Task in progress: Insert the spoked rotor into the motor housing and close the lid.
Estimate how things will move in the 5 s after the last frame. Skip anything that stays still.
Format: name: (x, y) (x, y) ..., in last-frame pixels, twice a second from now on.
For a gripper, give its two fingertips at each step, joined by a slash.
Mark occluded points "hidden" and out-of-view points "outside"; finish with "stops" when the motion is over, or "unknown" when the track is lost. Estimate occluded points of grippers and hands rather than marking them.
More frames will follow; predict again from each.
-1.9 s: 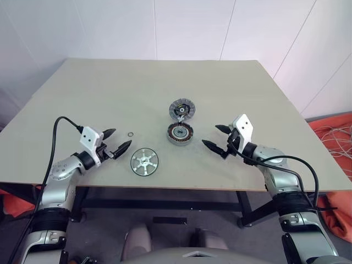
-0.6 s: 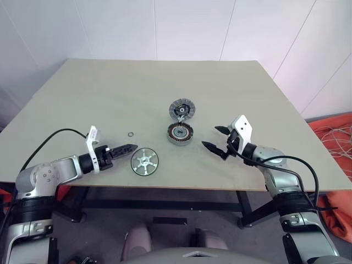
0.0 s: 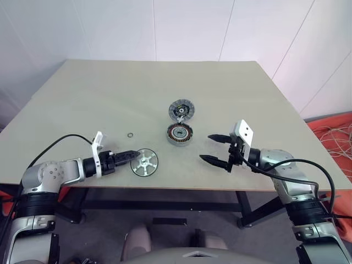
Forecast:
spoked metal rotor: (145, 162) (149, 161) (134, 142) (107, 135) (100, 134) (103, 135) stops
motor housing with copper coils: (180, 134) (180, 134) (180, 134) (180, 134) (180, 134) (180, 134) (180, 134) (180, 134) (180, 134) (176, 137) (170, 142)
round grey motor lid: (182, 109) (182, 109) (182, 109) (182, 109) (182, 109) (182, 109) (182, 109) (182, 109) (182, 109) (180, 113) (178, 118)
left gripper: (135, 158)/(140, 153) (140, 162)/(142, 160) (125, 147)/(127, 144) (100, 140)/(102, 137) (93, 137)/(95, 131) (95, 145)/(98, 131) (101, 155)/(103, 149) (101, 130)/(112, 140) (109, 125)/(121, 143) stops
right gripper: (207, 136)/(199, 156) (206, 135)/(197, 155) (205, 135)/(197, 155) (205, 135)/(196, 155) (205, 134)/(196, 153) (205, 133)/(196, 152) (202, 126)/(193, 145) (191, 130)/(189, 154) (186, 128)/(186, 151) (179, 130)/(183, 151) (173, 133)/(178, 153)

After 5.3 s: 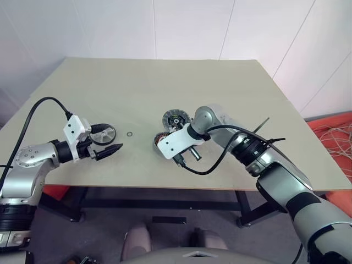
small metal ring: (130, 134) (130, 134) (130, 134) hidden (130, 134) (130, 134) hidden hidden (149, 137) (160, 139) (165, 139)
left gripper: (111, 125)/(123, 144) (111, 126)/(125, 143) (115, 125)/(131, 136) (119, 126)/(139, 130) (119, 129)/(142, 132) (119, 130)/(141, 133) (125, 132)/(135, 132) (135, 133)/(137, 134) (145, 135)/(148, 139) (160, 137)/(161, 142) (165, 137)/(165, 141)
right gripper: (169, 135)/(176, 153) (165, 134)/(175, 157) (172, 129)/(180, 157) (193, 128)/(190, 151) (208, 127)/(202, 148) (209, 125)/(203, 145) (210, 123)/(204, 144) (212, 125)/(205, 145) (213, 128)/(206, 148) (211, 132)/(204, 151) (210, 131)/(202, 151)

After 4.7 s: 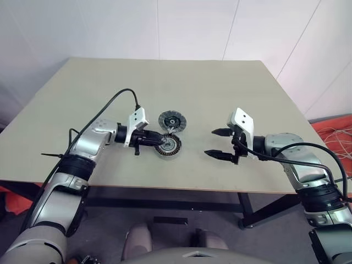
small metal ring: (164, 140) (166, 138) (172, 141) (173, 143) (175, 144) hidden hidden (169, 145) stops
left gripper: (164, 137)/(164, 142) (166, 136)/(166, 141) (171, 138)/(172, 143) (173, 140)/(174, 144) (174, 142)/(175, 146) (174, 134)/(177, 148) (169, 126)/(172, 143) (142, 120)/(150, 135) (123, 124)/(134, 137) (111, 125)/(124, 136) (111, 125)/(125, 135)
right gripper: (211, 132)/(203, 152) (210, 131)/(201, 151) (210, 133)/(202, 152) (210, 133)/(202, 152) (211, 133)/(202, 152) (211, 133)/(202, 152) (207, 133)/(200, 150) (192, 135)/(188, 144) (181, 137)/(179, 142) (173, 139)/(172, 142) (167, 142)/(166, 145)

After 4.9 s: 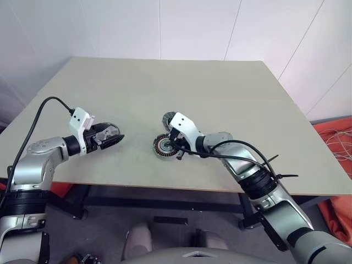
spoked metal rotor: (108, 133) (108, 133) (108, 133) (108, 133) (108, 133) (108, 133) (108, 133) (109, 131) (111, 129) (136, 129) (162, 129)
left gripper: (111, 125)/(125, 135) (111, 124)/(125, 134) (111, 123)/(126, 133) (112, 122)/(127, 131) (102, 121)/(118, 126) (99, 131)/(105, 126) (100, 142)/(105, 133) (102, 141)/(106, 133) (104, 136)/(107, 133) (128, 137)/(130, 133) (152, 137)/(154, 133)
right gripper: (167, 142)/(167, 145) (165, 143)/(164, 146) (164, 143)/(164, 146) (164, 143)/(163, 146) (178, 137)/(177, 143) (195, 137)/(191, 155) (199, 138)/(194, 160) (200, 138)/(195, 160) (201, 139)/(196, 160) (205, 138)/(200, 158) (210, 137)/(204, 157)

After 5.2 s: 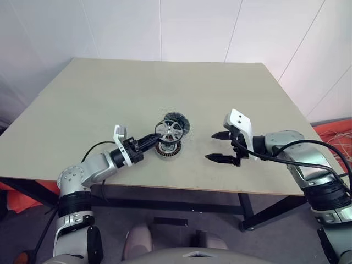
spoked metal rotor: (169, 132) (172, 140) (171, 139) (171, 141) (169, 142) (168, 140) (169, 145) (169, 146) (166, 148) stops
left gripper: (159, 139)/(161, 135) (162, 146)/(163, 141) (162, 144)/(164, 139) (161, 147)/(164, 142) (160, 148)/(161, 143) (159, 146)/(161, 141) (160, 152)/(164, 137) (166, 142)/(167, 127) (146, 151)/(151, 146) (99, 114)/(114, 117) (101, 116)/(117, 128)
right gripper: (211, 136)/(205, 156) (211, 137)/(205, 157) (211, 137)/(205, 157) (211, 137)/(205, 157) (211, 137)/(205, 157) (211, 137)/(205, 157) (210, 137)/(203, 157) (209, 137)/(202, 157) (203, 136)/(196, 155) (170, 139)/(169, 142) (164, 144)/(164, 147)

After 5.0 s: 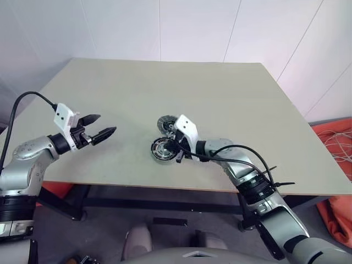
spoked metal rotor: (164, 149) (163, 149) (163, 149) (162, 149) (162, 149) (162, 149) (170, 147) (178, 145) (181, 144) stops
motor housing with copper coils: (164, 151) (163, 151) (163, 151) (162, 151) (162, 151) (162, 151) (170, 149) (178, 147) (181, 146) stops
round grey motor lid: (171, 126) (170, 126) (169, 126) (168, 126) (168, 126) (168, 126) (180, 126) (193, 126) (198, 126) (192, 125) (187, 125)
left gripper: (101, 116)/(117, 128) (111, 124)/(124, 138) (114, 123)/(125, 138) (113, 122)/(124, 135) (112, 121)/(124, 134) (112, 120)/(123, 133) (116, 121)/(127, 134) (121, 122)/(131, 135) (124, 121)/(134, 133) (125, 121)/(135, 132) (127, 120)/(136, 131)
right gripper: (164, 144)/(164, 147) (176, 143)/(175, 146) (189, 139)/(193, 151) (179, 138)/(188, 163) (172, 138)/(180, 161) (166, 139)/(173, 159) (172, 137)/(177, 157) (177, 136)/(182, 156) (178, 135)/(183, 155) (176, 133)/(182, 156) (173, 130)/(182, 157)

